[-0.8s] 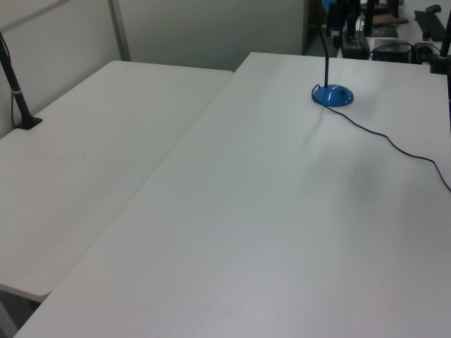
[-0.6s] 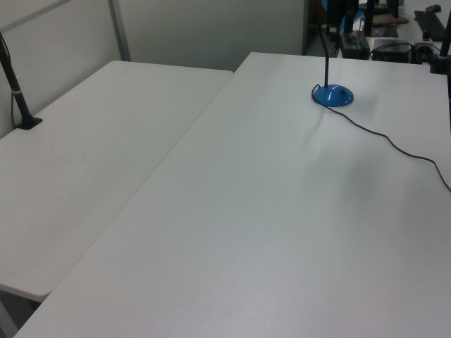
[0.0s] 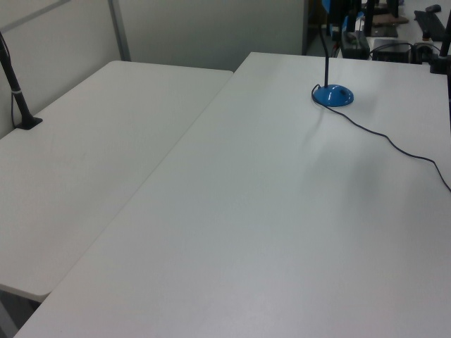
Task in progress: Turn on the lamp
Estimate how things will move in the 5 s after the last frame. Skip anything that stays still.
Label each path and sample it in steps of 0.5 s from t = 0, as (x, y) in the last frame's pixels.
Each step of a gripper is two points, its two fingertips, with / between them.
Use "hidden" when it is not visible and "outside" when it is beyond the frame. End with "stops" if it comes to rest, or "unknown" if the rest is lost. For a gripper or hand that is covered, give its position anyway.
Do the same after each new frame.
gripper: (350, 32)/(337, 41) (334, 49)/(324, 56) (323, 74)/(323, 74) (329, 75)/(329, 75) (331, 81)/(330, 81) (334, 87)/(334, 87) (341, 89)/(341, 89) (343, 90)/(343, 91) (342, 89)/(342, 89) (340, 86)/(340, 86) (339, 88)/(339, 88)

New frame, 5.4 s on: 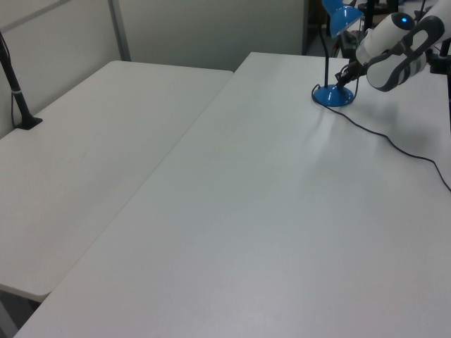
gripper: (338, 87)/(338, 87) (341, 88)/(341, 89) (341, 90)/(341, 90) (340, 90)/(340, 90) (338, 89)/(338, 89) (332, 88)/(332, 88) (331, 88)/(331, 88) (331, 88)/(331, 88) (338, 82)/(337, 82) (346, 80)/(346, 80) (356, 64)/(348, 71)

